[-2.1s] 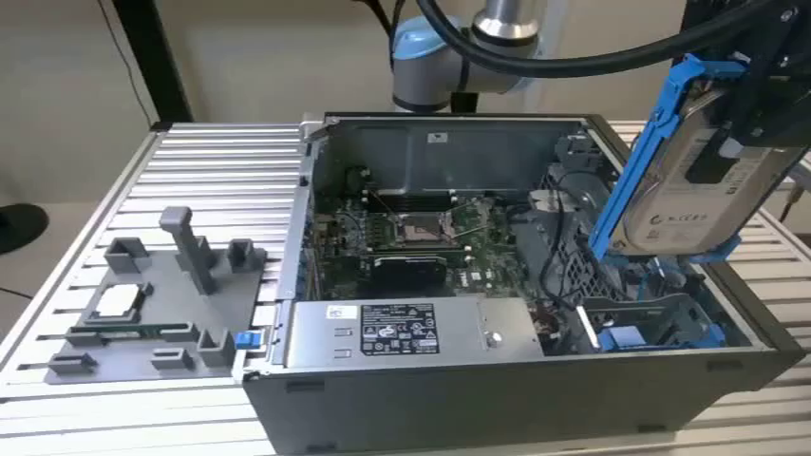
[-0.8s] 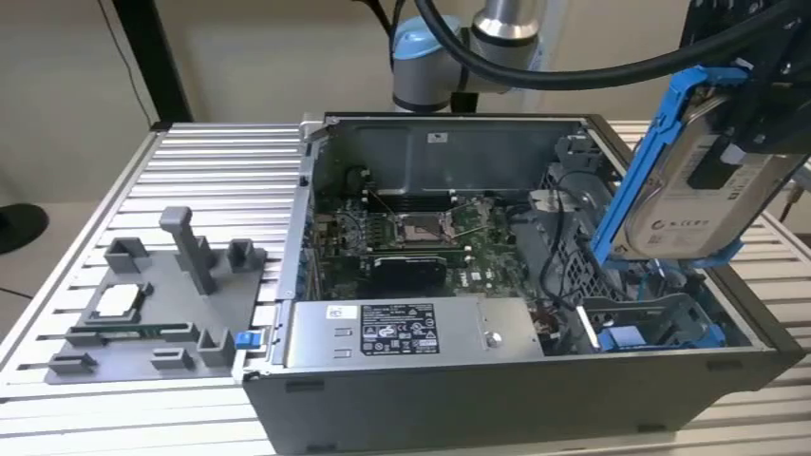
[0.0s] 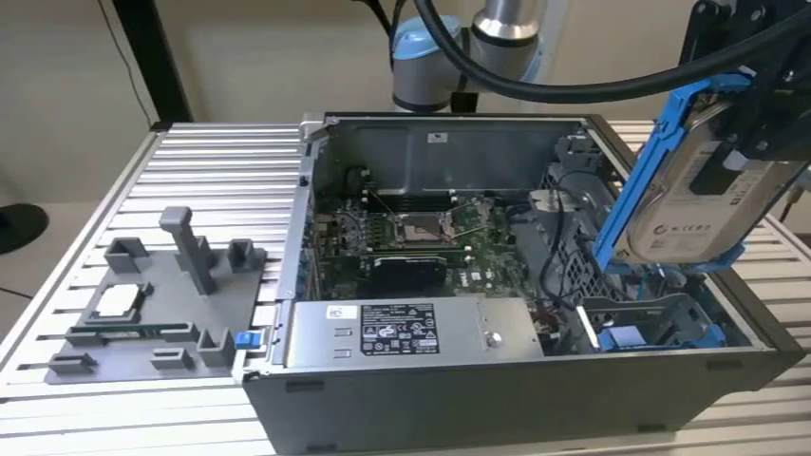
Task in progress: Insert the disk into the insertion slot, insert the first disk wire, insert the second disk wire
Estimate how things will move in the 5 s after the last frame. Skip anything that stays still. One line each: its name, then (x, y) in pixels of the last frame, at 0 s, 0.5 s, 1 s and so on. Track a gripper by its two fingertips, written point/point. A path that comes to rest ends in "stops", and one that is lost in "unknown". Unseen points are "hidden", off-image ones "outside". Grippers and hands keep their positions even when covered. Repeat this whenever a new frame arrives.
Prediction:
hard disk in blue caddy: (711, 177) (711, 179) (711, 180) (711, 181) (711, 182) (712, 186) (714, 194) (719, 205) (722, 214) (722, 220) (722, 223)
gripper: (693, 178)/(693, 178) (692, 179)/(692, 179) (692, 182)/(692, 182) (692, 182)/(692, 182) (692, 183)/(692, 183) (693, 187)/(693, 187) (697, 196)/(697, 196) (704, 207)/(704, 207) (707, 215)/(707, 215) (707, 221)/(707, 221) (706, 223)/(706, 223)

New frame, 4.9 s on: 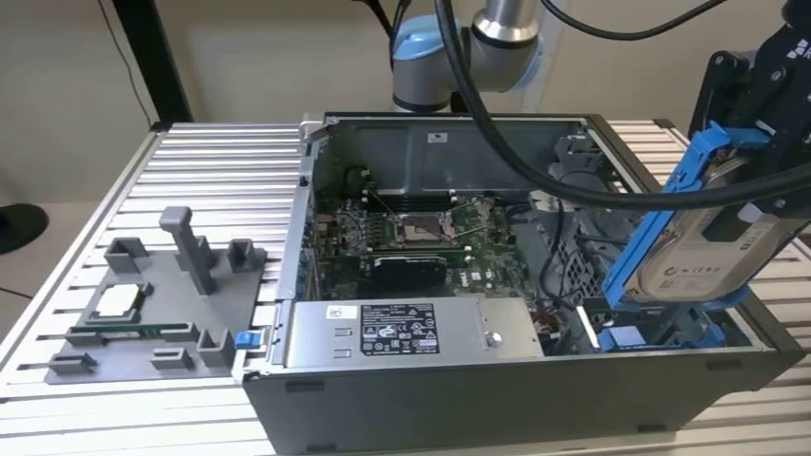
hard disk in blue caddy: (722, 223) (722, 224) (722, 225) (718, 228) (715, 234) (712, 239) (710, 242) (708, 244) (706, 247) stops
gripper: (706, 223)/(706, 223) (706, 223)/(706, 223) (705, 224)/(705, 224) (703, 227)/(703, 227) (699, 232)/(699, 232) (695, 238)/(695, 238) (693, 241)/(693, 241) (692, 242)/(692, 242) stops

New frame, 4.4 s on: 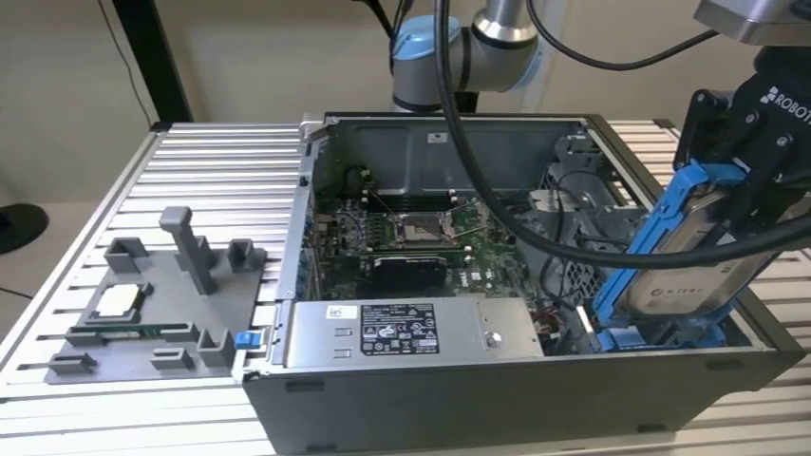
hard disk in blue caddy: (705, 250) (703, 250) (701, 250) (699, 250) (698, 251) (696, 252) (695, 253) (693, 256) (692, 257) stops
gripper: (690, 247)/(690, 247) (688, 247)/(688, 247) (684, 246)/(684, 246) (684, 246)/(684, 246) (683, 246)/(683, 246) (681, 247)/(681, 247) (680, 248)/(680, 248) (677, 251)/(677, 251) stops

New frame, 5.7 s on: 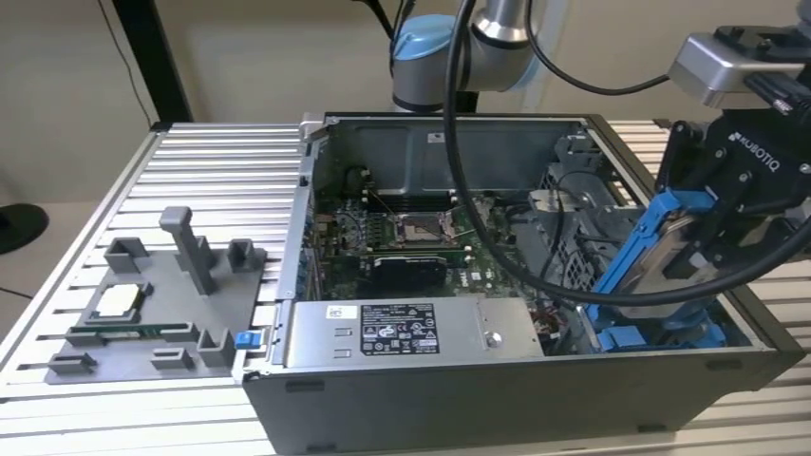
hard disk in blue caddy: (682, 270) (677, 277) (672, 284) (670, 287) (663, 297) (630, 337) (617, 353) stops
gripper: (667, 260)/(667, 260) (662, 266)/(662, 266) (658, 273)/(658, 273) (654, 278)/(654, 278) (646, 256)/(672, 295) (639, 233)/(691, 311) (643, 226)/(697, 304) (645, 222)/(699, 301) stops

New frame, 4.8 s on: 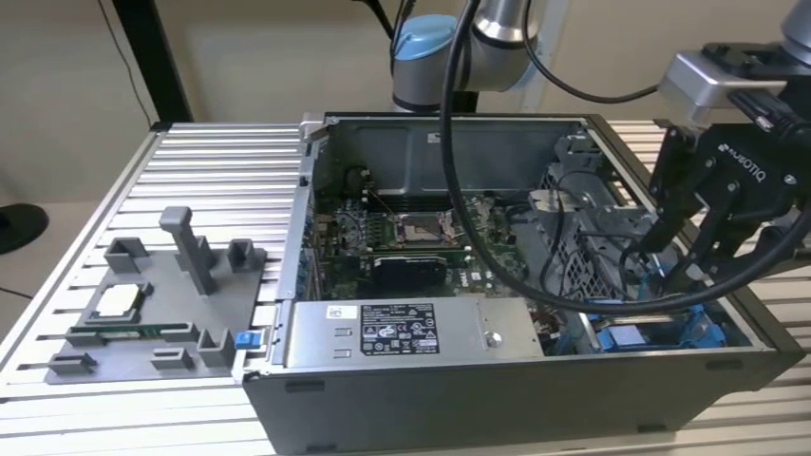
gripper: (644, 220)/(698, 298) (642, 217)/(696, 294) (640, 214)/(693, 290) (642, 210)/(696, 286) (644, 205)/(699, 281) (645, 203)/(699, 280) (642, 201)/(694, 278) (638, 200)/(687, 277) (632, 201)/(679, 278) stops

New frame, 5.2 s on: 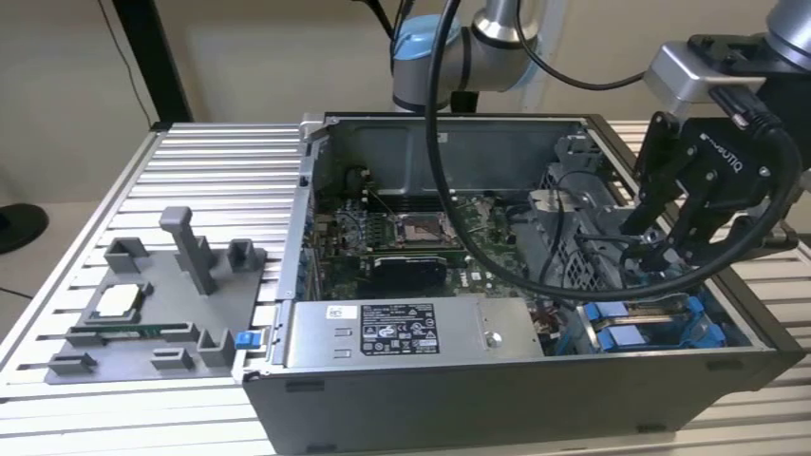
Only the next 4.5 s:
gripper: (627, 203)/(673, 280) (639, 246)/(639, 246) (639, 246)/(639, 246) (639, 246)/(639, 246) (628, 201)/(673, 280) (629, 203)/(674, 284) (628, 204)/(672, 285) (625, 202)/(667, 283) (624, 200)/(664, 281) (632, 244)/(632, 244)

